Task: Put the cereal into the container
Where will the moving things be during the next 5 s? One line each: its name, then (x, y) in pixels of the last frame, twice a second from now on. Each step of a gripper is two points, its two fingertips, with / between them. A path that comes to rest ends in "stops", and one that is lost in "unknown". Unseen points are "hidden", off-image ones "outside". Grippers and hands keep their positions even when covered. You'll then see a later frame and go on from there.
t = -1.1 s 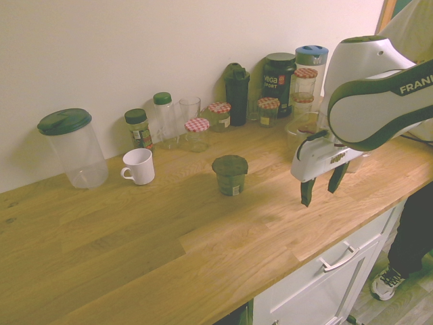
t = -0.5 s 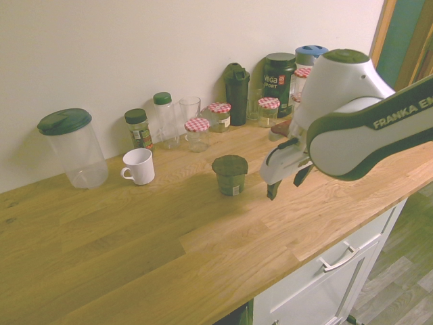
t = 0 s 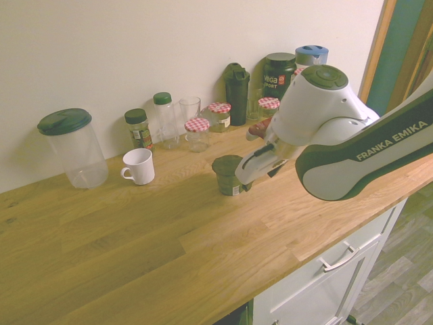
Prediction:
green cereal cup: (230, 175) (230, 175) (227, 175) (228, 173) (232, 149) (272, 119) (320, 101) (342, 116) (336, 134) (333, 139) (334, 138)
robot gripper: (246, 191)/(271, 177) (224, 187)/(248, 175) (219, 185)/(242, 172) (220, 184)/(242, 171) (224, 159)/(248, 147) (263, 127)/(288, 116) (309, 107)/(335, 98) (330, 119)/(355, 114) (324, 137)/(348, 132) (322, 140)/(346, 136) (323, 141)/(348, 136)

